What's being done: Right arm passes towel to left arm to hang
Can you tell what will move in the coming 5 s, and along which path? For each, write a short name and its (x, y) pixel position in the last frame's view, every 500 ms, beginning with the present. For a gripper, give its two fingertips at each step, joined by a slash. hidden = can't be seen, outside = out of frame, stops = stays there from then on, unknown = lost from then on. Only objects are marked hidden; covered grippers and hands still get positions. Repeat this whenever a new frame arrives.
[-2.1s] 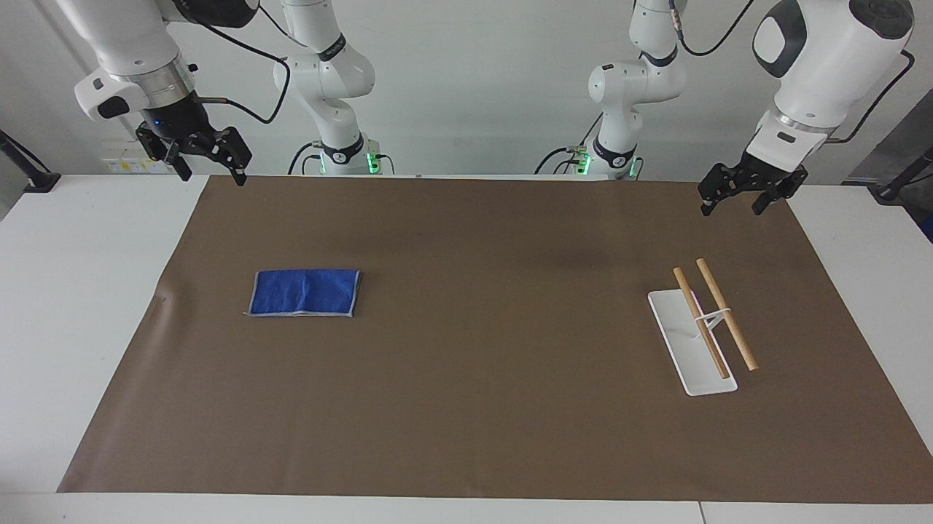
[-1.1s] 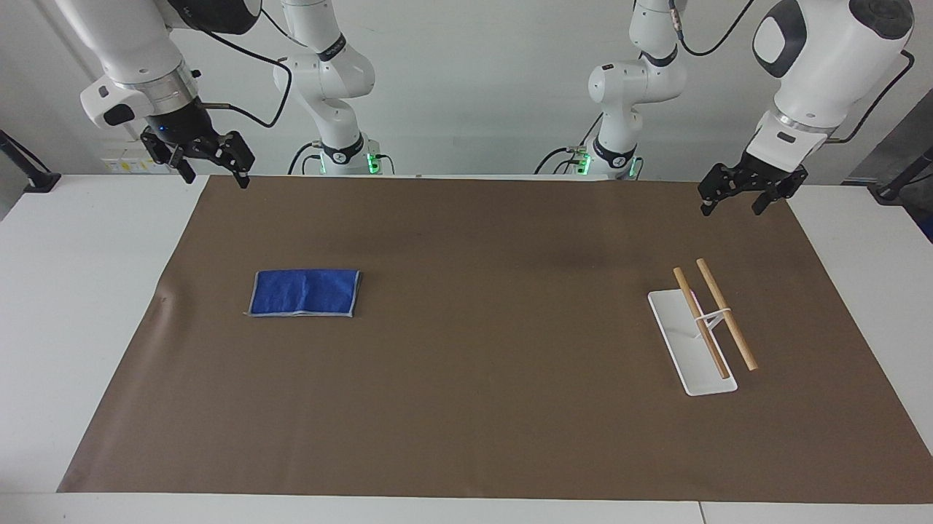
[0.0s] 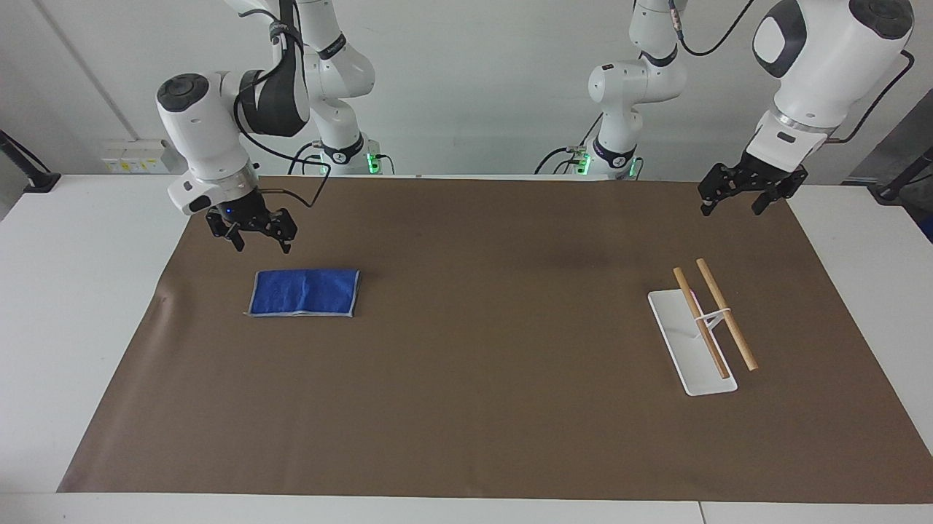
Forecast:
blue towel: (303, 293) (303, 293) (303, 293) (304, 293) (307, 295) (312, 299) (333, 278) (384, 263) (424, 255) (475, 254) (519, 253)
robot's left gripper: (708, 212)/(756, 211) (708, 212)/(756, 211) (708, 212)/(756, 211) (708, 212)/(756, 211) (708, 212)/(756, 211) (708, 212)/(756, 211) (708, 212)/(756, 211) (707, 212)/(754, 211) (699, 219)/(743, 211) (659, 245)/(684, 226) (624, 251)/(629, 231)
robot's right gripper: (242, 248)/(286, 250) (265, 286)/(306, 284) (274, 298)/(313, 296) (279, 295)/(317, 292) (295, 297)/(306, 296) (296, 294)/(299, 294) (317, 269)/(320, 269) (370, 253)/(372, 253) (408, 245)/(409, 246) (460, 249)/(459, 250) (502, 245)/(502, 246)

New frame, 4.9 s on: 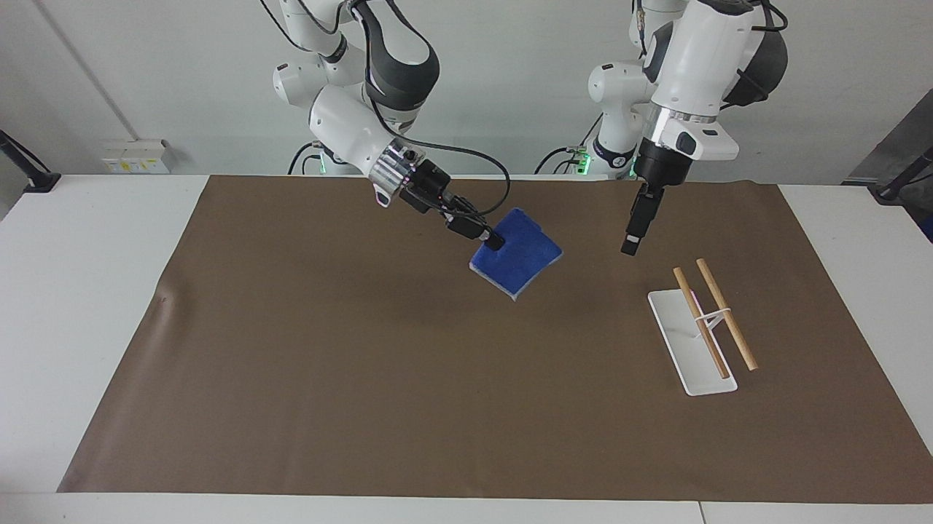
blue towel: (516, 253) (524, 252) (525, 252) (526, 251) (525, 250) (527, 252) (554, 268) (604, 289) (666, 298) (712, 296) (727, 296)
robot's left gripper: (631, 252)/(639, 231) (604, 263)/(602, 242) (583, 259)/(577, 239) (569, 268)/(560, 248) (564, 273)/(558, 262) (562, 269)/(562, 268) (573, 273)/(573, 272) (641, 291)/(640, 290) (714, 300)/(714, 299) (772, 299)/(772, 298) (790, 301)/(790, 301)
robot's right gripper: (500, 244)/(500, 245) (509, 244)/(508, 245) (509, 244)/(509, 246) (513, 242)/(513, 244) (513, 242)/(513, 244) (513, 243)/(512, 244) (496, 247)/(497, 256) (427, 279)/(450, 280) (326, 291)/(366, 294) (279, 247)/(325, 252) (233, 206)/(281, 213)

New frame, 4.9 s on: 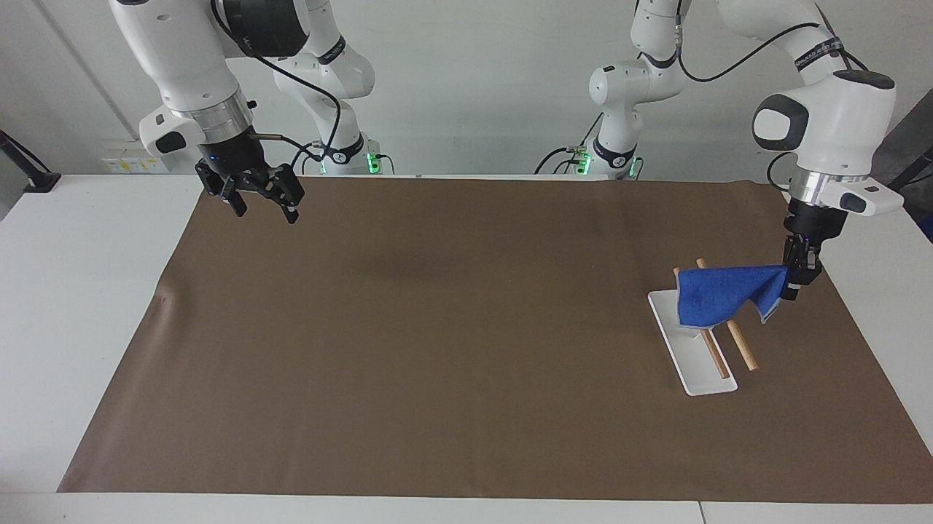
blue towel: (729, 294) (722, 306) (733, 336) (728, 342) (722, 341) (725, 337) (720, 332) (710, 327) stops
robot's left gripper: (790, 298)/(790, 297) (781, 319)/(781, 319) (793, 343)/(793, 343) (785, 351)/(785, 350) (780, 349)/(780, 349) (779, 340)/(778, 340) (781, 322)/(781, 321) (752, 304)/(752, 303) (745, 302)/(744, 298) (769, 309)/(764, 289) (819, 316)/(804, 293)
robot's right gripper: (244, 213)/(292, 219) (185, 180)/(235, 188) (192, 180)/(242, 188) (200, 177)/(250, 185) (211, 179)/(262, 187) stops

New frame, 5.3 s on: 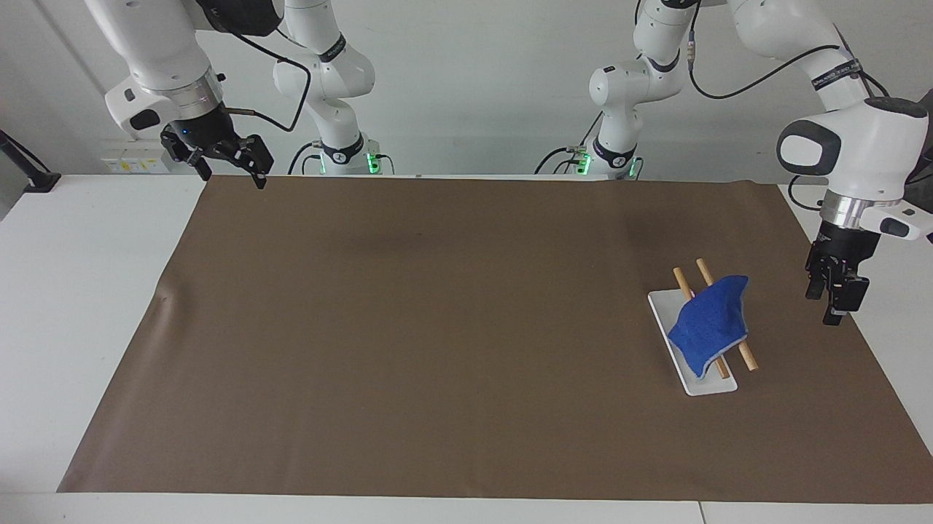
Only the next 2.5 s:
robot's left gripper: (833, 322)/(816, 299) (797, 320)/(784, 292) (719, 270)/(726, 242) (688, 208)/(718, 194) (721, 195)/(762, 183) (734, 201)/(779, 194)

